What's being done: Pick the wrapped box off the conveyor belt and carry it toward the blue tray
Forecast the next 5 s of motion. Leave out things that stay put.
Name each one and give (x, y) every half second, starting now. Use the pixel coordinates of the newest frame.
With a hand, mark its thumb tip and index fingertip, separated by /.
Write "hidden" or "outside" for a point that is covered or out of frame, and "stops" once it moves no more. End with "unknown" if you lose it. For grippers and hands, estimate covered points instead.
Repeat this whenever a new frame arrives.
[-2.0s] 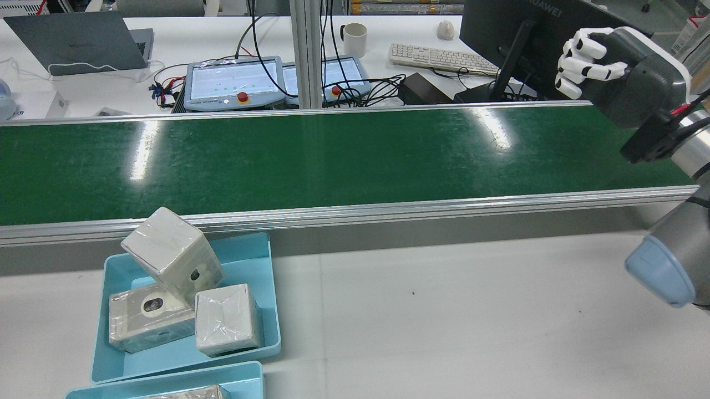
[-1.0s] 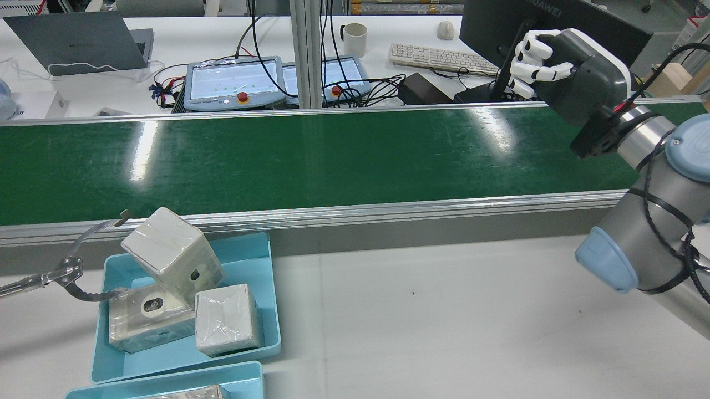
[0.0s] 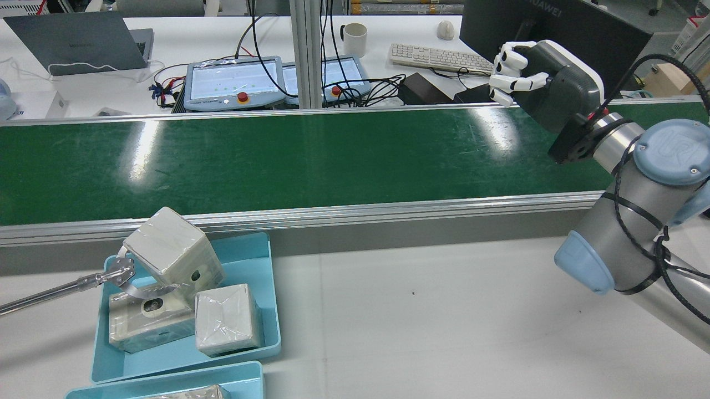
tall white wrapped box with label: hidden hidden hidden hidden (5, 154) (12, 147) (23, 144) (38, 143) (52, 142) (66, 141) (78, 141)
white wrapped box: (174, 255) (184, 255) (186, 256) (140, 337) (111, 390) hidden hidden hidden hidden hidden hidden
five-fingered robot hand: (490, 80)/(525, 64) (488, 81)/(522, 65) (487, 81)/(520, 65) (491, 83)/(525, 65) (494, 82)/(529, 64) (490, 78)/(524, 60) (453, 73)/(463, 44) (416, 76)/(403, 34) (406, 91)/(393, 43) (396, 106)/(383, 52) (395, 112)/(383, 59)

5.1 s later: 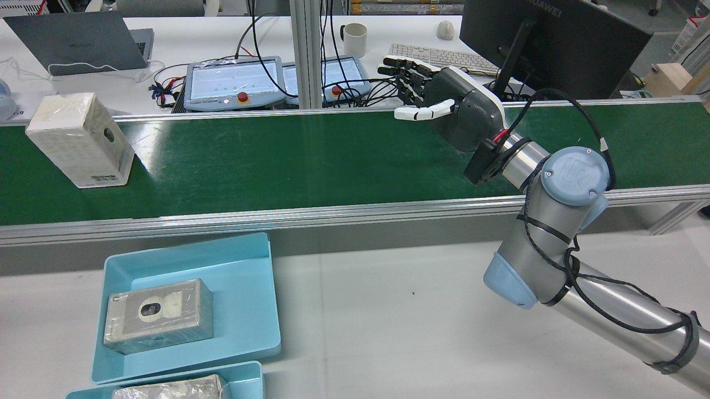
tall white wrapped box with label: (81, 141) (106, 140) (125, 138) (144, 137) (156, 137) (170, 136) (192, 135) (213, 135) (228, 134) (240, 134) (265, 133)
five-fingered robot hand: (395, 113)/(384, 61) (409, 124)/(399, 70) (413, 125)/(401, 69) (417, 125)/(403, 68) (417, 125)/(403, 68) (416, 125)/(402, 68) (400, 126)/(387, 71) (384, 127)/(372, 73) (372, 126)/(362, 75) (375, 126)/(365, 77) (386, 131)/(374, 81)

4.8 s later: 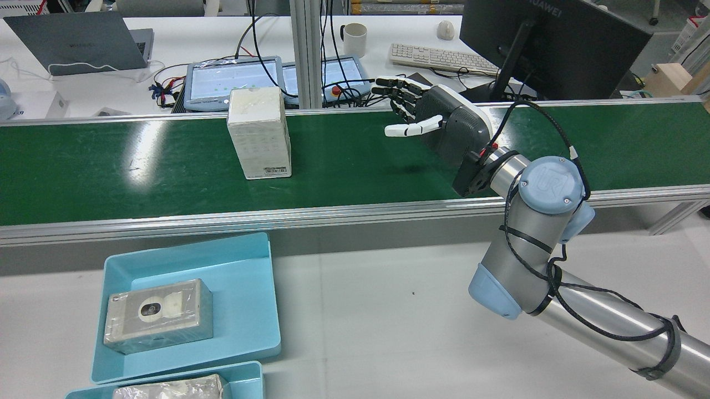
tall white wrapped box with label: (260, 133) (274, 132) (288, 131) (305, 131) (325, 130) (342, 129) (362, 129) (371, 129) (385, 131) (388, 134) (351, 150)
five-fingered robot hand: (386, 131)/(374, 81) (386, 131)/(374, 81) (386, 132)/(375, 82) (385, 133)/(374, 83) (386, 134)/(375, 85) (387, 140)/(375, 91) (387, 145)/(376, 93) (387, 145)/(377, 95) (386, 145)/(380, 97) (385, 144)/(377, 96) (349, 152)/(338, 102)

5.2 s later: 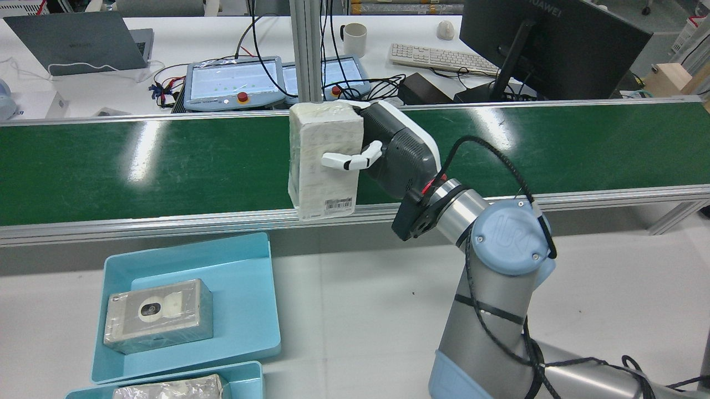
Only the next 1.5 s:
tall white wrapped box with label: (325, 160) (259, 203) (193, 247) (156, 272)
five-fingered robot hand: (323, 158)/(311, 109) (256, 218)/(251, 151) (189, 278)/(192, 193) (152, 311)/(159, 216)

